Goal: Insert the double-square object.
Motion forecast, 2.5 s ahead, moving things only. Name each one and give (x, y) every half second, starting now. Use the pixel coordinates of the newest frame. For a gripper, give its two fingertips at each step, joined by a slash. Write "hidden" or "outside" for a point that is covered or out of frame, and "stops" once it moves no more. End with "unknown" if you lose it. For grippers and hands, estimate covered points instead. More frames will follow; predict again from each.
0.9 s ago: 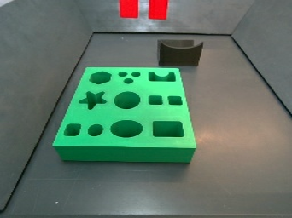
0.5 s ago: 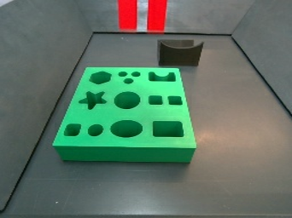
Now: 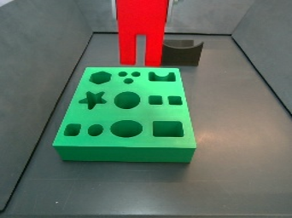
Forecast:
red double-square peg: (141, 28) (149, 57) (159, 71) (167, 76) (171, 76) (171, 81)
gripper: (155, 19)/(129, 17) (158, 55)/(135, 54) (169, 68)/(147, 67) (180, 74)/(159, 73) (179, 72)/(159, 70) (180, 80)/(160, 78)

